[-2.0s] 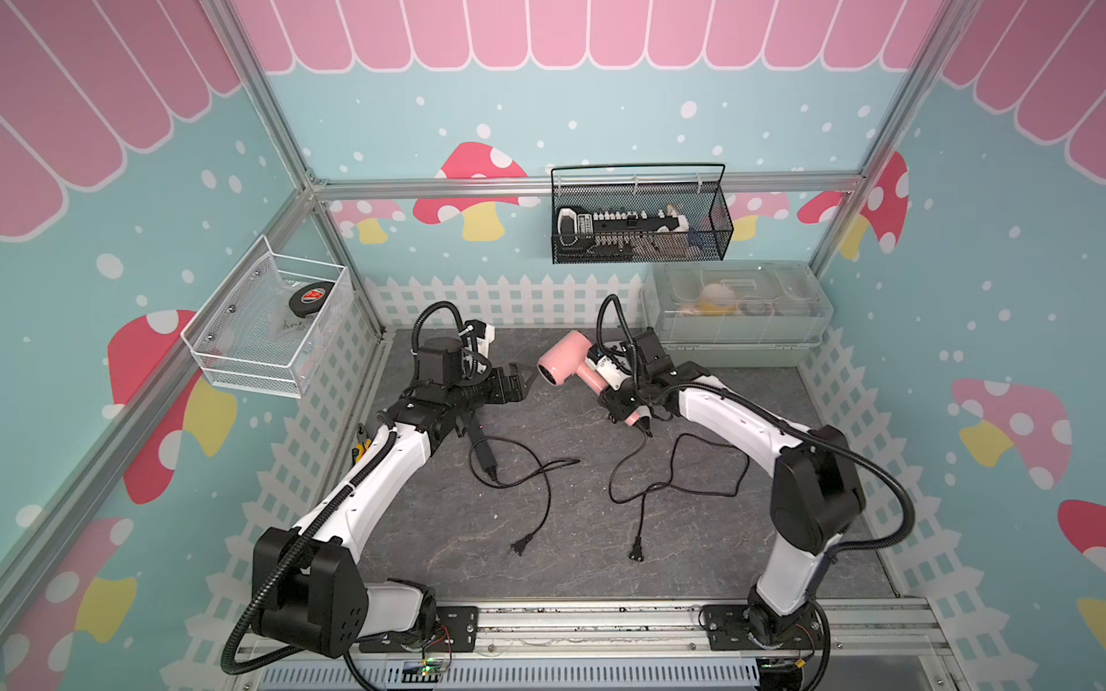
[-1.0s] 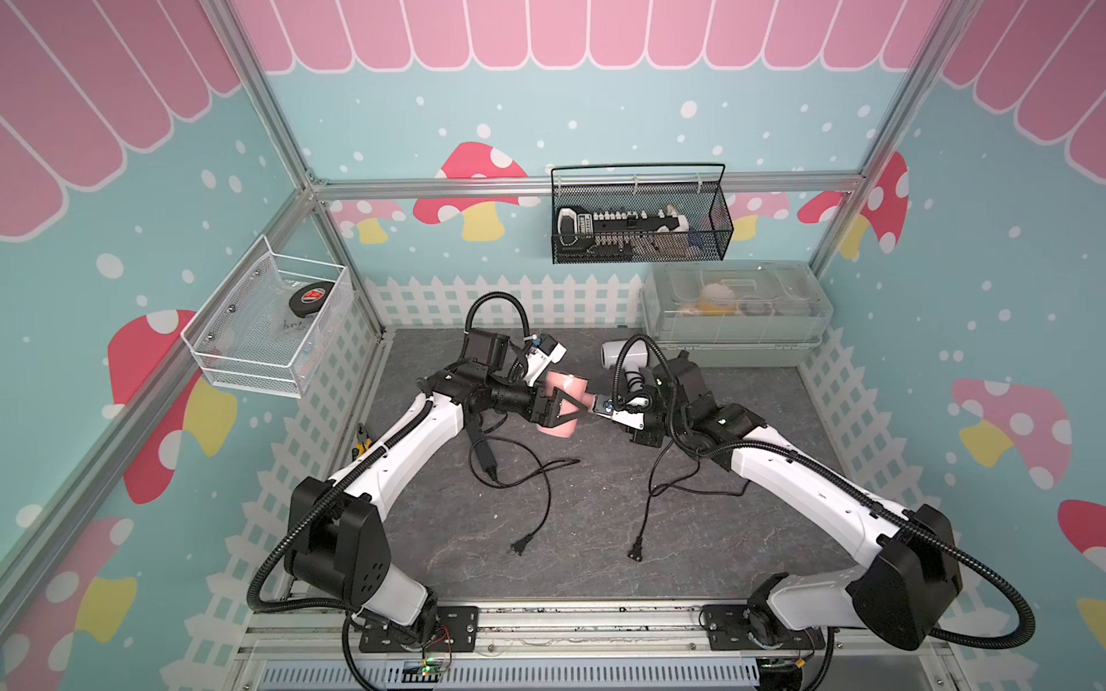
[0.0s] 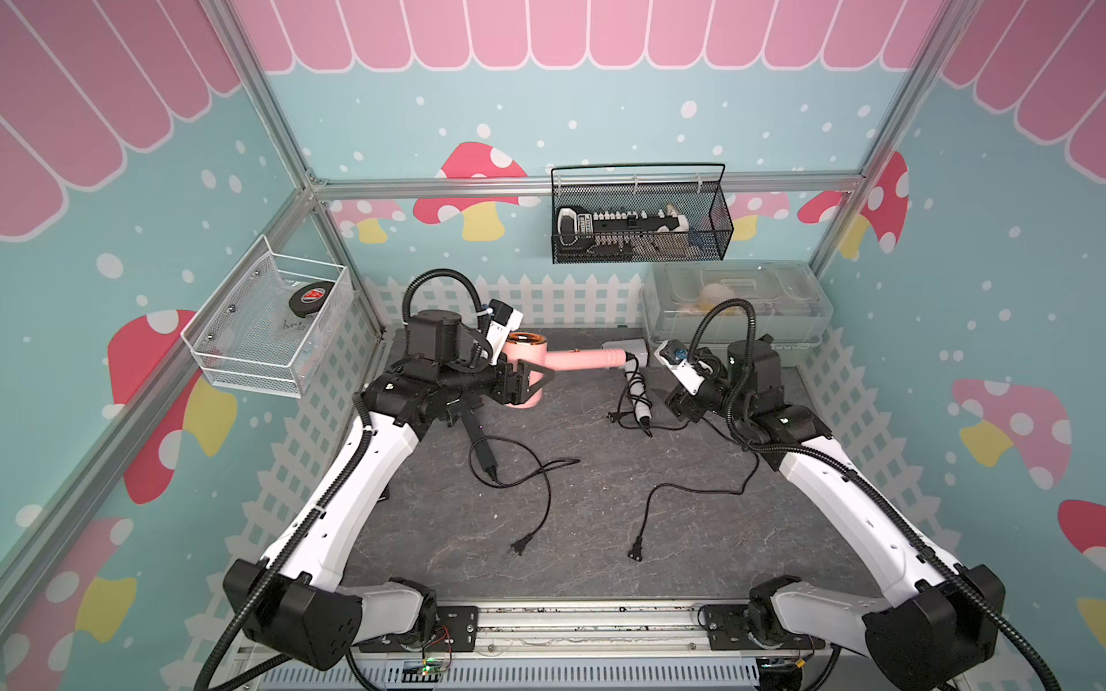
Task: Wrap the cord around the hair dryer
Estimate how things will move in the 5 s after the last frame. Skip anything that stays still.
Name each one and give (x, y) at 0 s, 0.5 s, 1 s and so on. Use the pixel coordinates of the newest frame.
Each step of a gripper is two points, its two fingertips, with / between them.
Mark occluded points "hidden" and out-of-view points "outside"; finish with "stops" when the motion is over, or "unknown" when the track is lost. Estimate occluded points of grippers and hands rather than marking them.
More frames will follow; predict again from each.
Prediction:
pink hair dryer: (550, 366) (531, 344) (531, 344) (534, 347) (533, 343) (526, 333) (522, 325) (537, 346) (569, 381) (601, 416) (629, 445)
black power cord: (683, 456) (657, 444) (658, 442) (658, 442) (666, 417) (673, 366) (655, 345) (645, 350) (643, 358) (641, 366) (655, 386)
left gripper: (539, 385)/(555, 371) (524, 366)/(537, 352) (524, 366)/(537, 352) (527, 368)/(541, 354) (526, 365)/(540, 350) (519, 355)/(533, 340) (514, 348)/(528, 332) (526, 366)/(541, 350) (555, 401)/(573, 388) (584, 435)/(605, 425) (603, 461)/(620, 450)
right gripper: (667, 409)/(674, 401) (676, 423)/(684, 415) (688, 428)/(703, 427) (698, 458)/(710, 456) (707, 432)/(714, 430) (714, 381)/(719, 378) (694, 378)/(698, 372) (688, 378)/(691, 373) (679, 343)/(683, 338) (670, 307)/(674, 302) (668, 309)/(671, 304)

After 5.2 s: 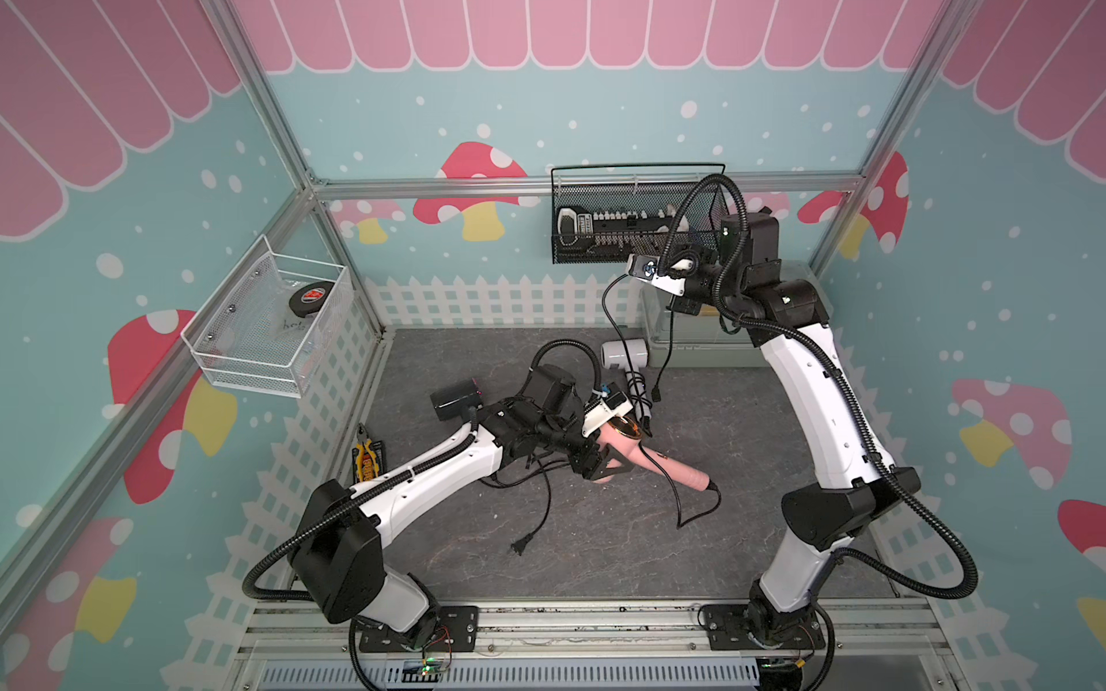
pink hair dryer: (639, 456) (639, 397) (610, 356) (579, 312) (552, 288) (528, 270) (508, 258) (516, 279) (547, 335) (550, 357) (512, 328)
black power cord: (660, 394) (691, 388) (690, 362) (664, 333) (636, 332) (607, 340) (584, 347) (590, 354) (625, 359) (638, 374) (617, 401)
left gripper: (610, 472)/(626, 460) (620, 423)/(635, 412) (597, 382)/(610, 371) (568, 343)/(581, 327) (543, 322)/(556, 302) (520, 305)/(532, 283) (501, 293)/(514, 270) (508, 310)/(522, 289) (535, 363)/(550, 345) (537, 385)/(553, 367) (501, 358)/(518, 340)
right gripper: (667, 309)/(670, 304) (679, 347)/(683, 342) (706, 359)/(709, 353) (702, 391)/(706, 386) (683, 422)/(687, 417) (663, 450)/(666, 445) (648, 475)/(651, 470) (657, 472)/(660, 467) (674, 433)/(677, 428) (679, 430)/(683, 424) (667, 480)/(670, 475)

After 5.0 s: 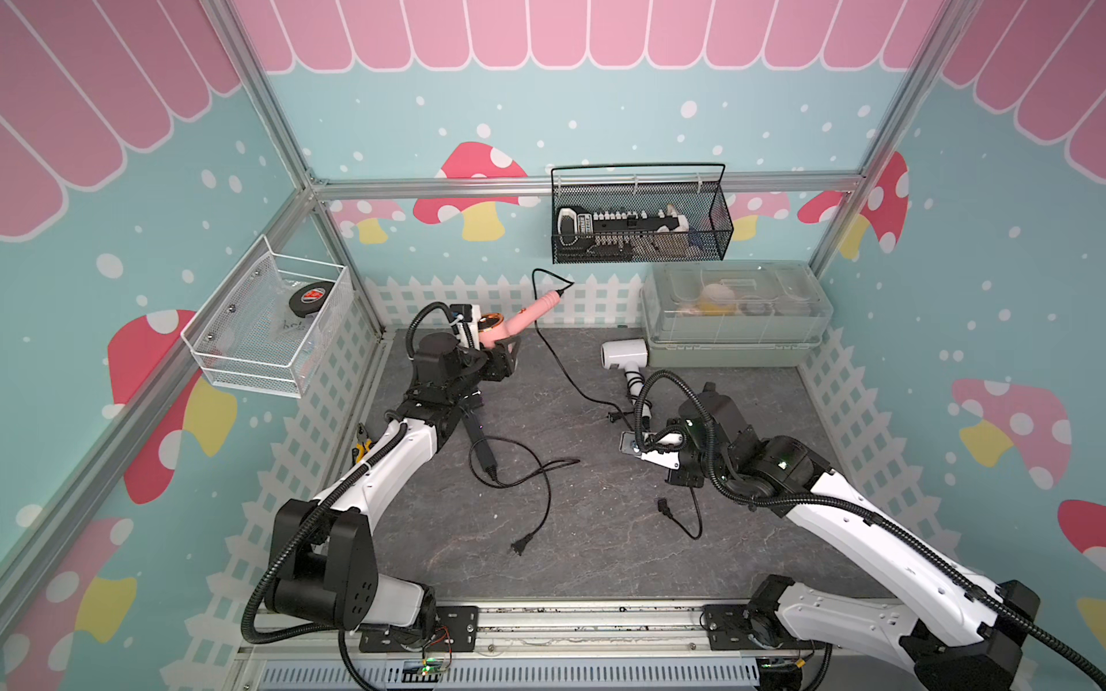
pink hair dryer: (512, 328) (456, 307) (433, 309) (488, 316) (550, 356) (608, 404) (613, 380) (618, 355) (603, 314) (583, 273) (592, 292)
black power cord: (617, 401) (601, 387) (606, 381) (611, 357) (633, 352) (660, 354) (684, 353) (708, 351) (703, 334) (664, 323) (654, 340)
left gripper: (501, 358)/(518, 340) (454, 339)/(470, 318) (430, 337)/(445, 316) (475, 348)/(493, 330) (533, 384)/(552, 370) (589, 427)/(610, 416) (594, 404)/(612, 393) (598, 382)/(614, 370) (584, 344)/(600, 329) (569, 303)/(584, 285) (578, 318)/(595, 303)
right gripper: (667, 480)/(670, 475) (683, 479)/(686, 473) (693, 465)/(696, 460) (699, 426)/(702, 420) (693, 372)/(696, 367) (684, 316)/(688, 311) (710, 336)/(713, 330) (735, 355)/(738, 350) (733, 375)/(736, 370) (698, 407)/(702, 402) (687, 399)/(691, 394)

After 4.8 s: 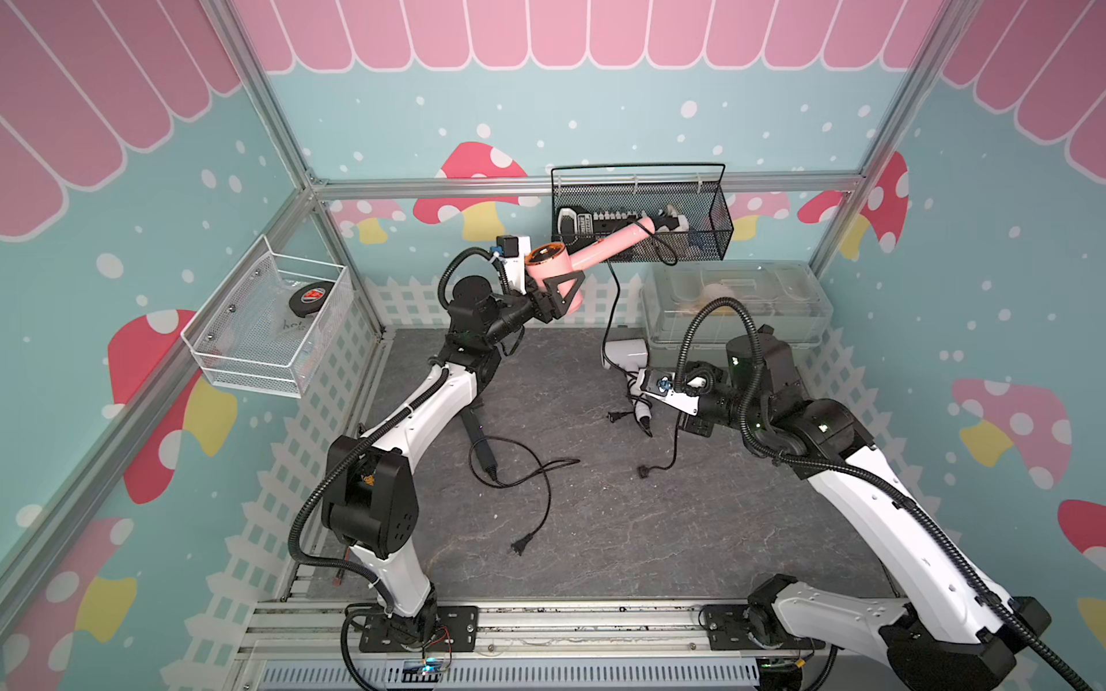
pink hair dryer: (577, 264) (613, 333) (636, 396) (652, 431) (645, 413) (616, 352) (594, 306) (583, 280) (565, 263) (533, 261) (505, 261)
black power cord: (639, 337) (676, 344) (686, 368) (692, 381) (691, 376) (689, 351) (676, 334) (647, 327) (629, 327) (628, 338) (635, 346)
left gripper: (569, 292)/(584, 275) (593, 358)/(612, 345) (609, 419)/(627, 408) (622, 448)/(639, 437) (618, 431)/(633, 420) (593, 378)/(609, 364) (576, 334)/(591, 319) (568, 307)/(584, 290) (551, 289)/(566, 271) (519, 286)/(533, 265) (492, 285)/(504, 263)
right gripper: (677, 427)/(681, 422) (702, 358)/(705, 352) (696, 312)/(699, 307) (704, 309)/(708, 304) (704, 335)/(708, 330) (706, 370)/(709, 365) (686, 404)/(690, 399) (635, 439)/(639, 434) (612, 459)/(616, 453) (630, 456)/(635, 451) (655, 452)/(660, 447)

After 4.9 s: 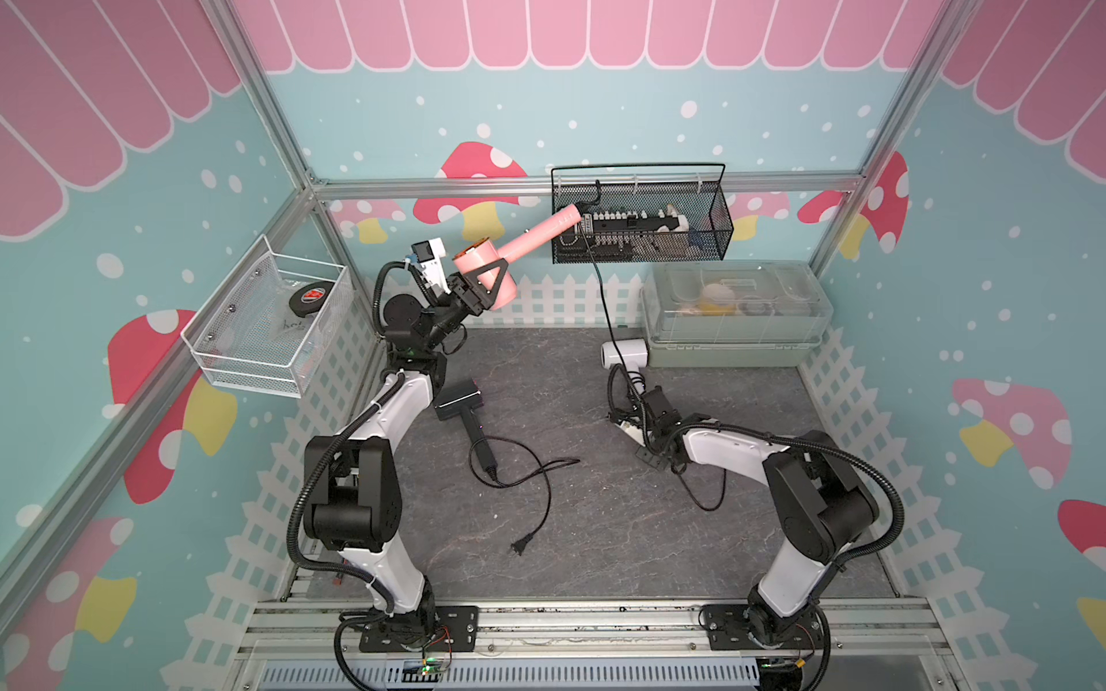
pink hair dryer: (508, 259) (492, 268) (477, 276) (490, 274) (513, 273) (527, 274) (526, 270) (526, 264) (549, 275) (606, 360) (628, 401)
black power cord: (627, 347) (664, 343) (701, 339) (697, 364) (682, 384) (676, 385) (681, 384) (671, 382) (647, 375) (669, 375) (681, 379)
left gripper: (494, 283)/(506, 261) (481, 292)/(493, 269) (468, 301)/(480, 278) (480, 300)/(493, 278) (500, 301)/(514, 279) (515, 303)/(528, 282) (514, 300)/(527, 278) (514, 294)/(528, 272) (536, 297)/(552, 279) (589, 375)/(606, 362) (606, 413)/(624, 405)
right gripper: (645, 454)/(650, 449) (695, 440)/(701, 437) (745, 426)/(752, 424) (737, 421)/(747, 419) (706, 422)/(718, 416) (670, 425)/(682, 414) (646, 425)/(658, 413) (633, 427)/(642, 418) (623, 428)/(627, 422) (663, 380)/(666, 375) (685, 331)/(689, 326)

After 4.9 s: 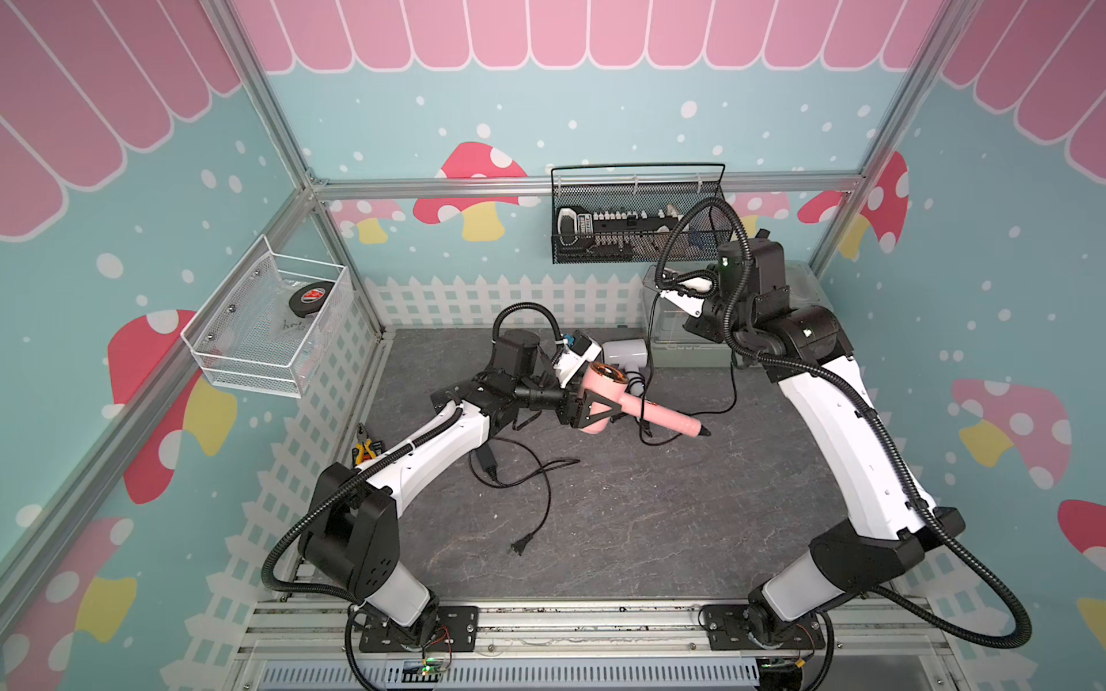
pink hair dryer: (626, 404) (640, 388) (655, 371) (626, 316) (591, 275) (587, 286) (588, 316) (591, 358) (591, 384) (613, 388) (626, 371)
black power cord: (677, 380) (694, 374) (710, 368) (696, 339) (639, 304) (630, 326) (632, 347) (643, 368) (652, 377) (661, 379) (674, 380)
left gripper: (605, 416)/(622, 408) (613, 402)/(629, 392) (620, 387)/(636, 377) (598, 335)/(613, 321) (569, 301)/(584, 282) (570, 308)/(585, 290) (571, 337)/(587, 320) (572, 380)/(590, 365) (570, 406)/(588, 394) (594, 411)/(611, 399) (603, 392)/(619, 380)
right gripper: (684, 328)/(688, 323) (689, 341)/(692, 336) (693, 354)/(696, 349) (691, 401)/(695, 396) (638, 444)/(643, 439) (622, 461)/(627, 456) (631, 435)/(635, 430) (657, 379)/(661, 374) (667, 335)/(670, 330) (663, 338)/(668, 332) (663, 355)/(668, 350)

